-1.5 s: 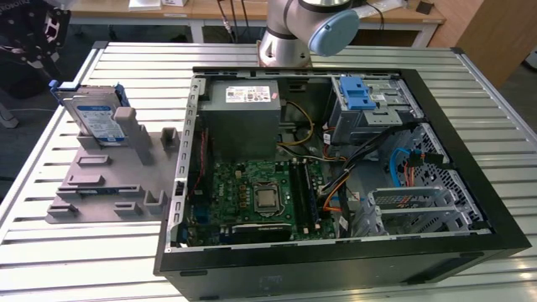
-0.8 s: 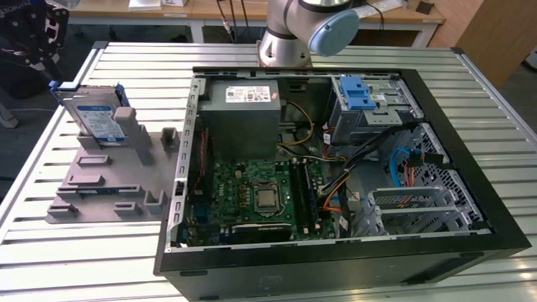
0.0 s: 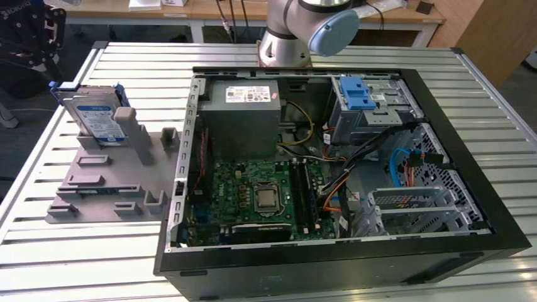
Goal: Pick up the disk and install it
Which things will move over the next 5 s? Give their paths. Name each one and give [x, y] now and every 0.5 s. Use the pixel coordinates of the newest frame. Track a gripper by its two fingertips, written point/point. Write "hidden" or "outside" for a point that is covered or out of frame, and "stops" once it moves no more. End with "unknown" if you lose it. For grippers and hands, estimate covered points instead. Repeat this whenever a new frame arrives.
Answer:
gripper: [57, 81]/[57, 82] [60, 83]/[59, 83] [64, 81]/[60, 85] [70, 77]/[58, 89] [72, 77]/[58, 93] [73, 78]/[61, 94] [72, 79]/[60, 95] [73, 80]/[61, 96] [74, 81]/[63, 97] [75, 82]/[64, 98] [77, 86]/[67, 102]

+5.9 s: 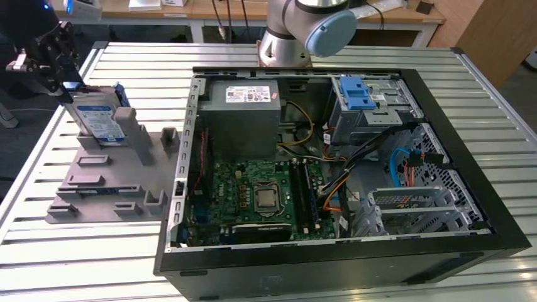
gripper: [79, 88]/[68, 104] [81, 90]/[70, 106] [82, 93]/[72, 109] [81, 96]/[73, 109] [81, 97]/[73, 110] [83, 96]/[73, 112] [83, 97]/[73, 112] stops

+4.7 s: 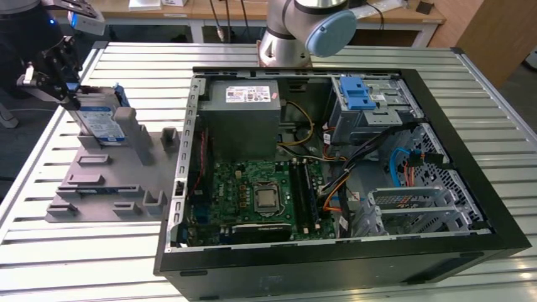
hard disk in blue caddy: [102, 117] [102, 117] [102, 117] [102, 117] [102, 116] [101, 114] [99, 112] [98, 110] stops
gripper: [81, 101]/[75, 111] [81, 101]/[75, 111] [81, 99]/[74, 112] [81, 101]/[75, 111] [80, 100]/[74, 110] [79, 98]/[73, 108] [77, 95]/[71, 105] [75, 92]/[69, 102] stops

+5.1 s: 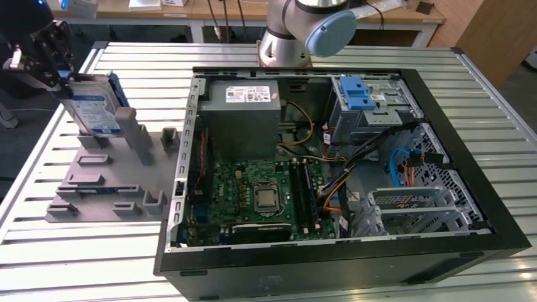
hard disk in blue caddy: [96, 107] [95, 105] [94, 104] [93, 102] [92, 101] [91, 99] [90, 97] [89, 95] [87, 93] stops
gripper: [74, 90]/[67, 100] [73, 88]/[66, 98] [72, 87]/[65, 97] [71, 85]/[64, 95] [70, 83]/[63, 93] [68, 81]/[61, 91] [66, 78]/[59, 88] [65, 76]/[58, 86] [64, 74]/[57, 84] stops

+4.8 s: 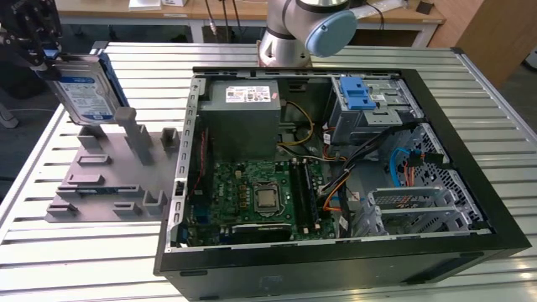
hard disk in blue caddy: [86, 90] [84, 88] [83, 86] [82, 85] [81, 83] [80, 81] [79, 78] [76, 74] [75, 72] stops
gripper: [62, 71]/[55, 82] [61, 70]/[54, 80] [60, 68]/[53, 78] [59, 66]/[51, 76] [58, 64]/[50, 74] [56, 61]/[48, 71] [54, 58]/[46, 68] [52, 54]/[43, 64] [50, 51]/[41, 61] [48, 49]/[40, 59] [47, 47]/[39, 57]

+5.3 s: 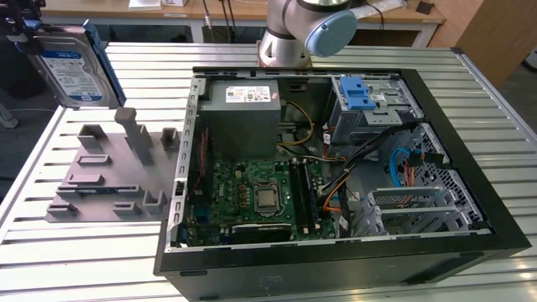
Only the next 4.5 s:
hard disk in blue caddy: [73, 68] [71, 64] [68, 59] [65, 52] [62, 46] [58, 40] [55, 33] [50, 25] [48, 21] [47, 18]
gripper: [46, 46]/[38, 56] [44, 43]/[36, 53] [41, 37]/[32, 47] [36, 30]/[27, 39] [31, 21]/[21, 31] [25, 13]/[15, 22] [20, 4]/[9, 14] outside/[4, 5] outside outside

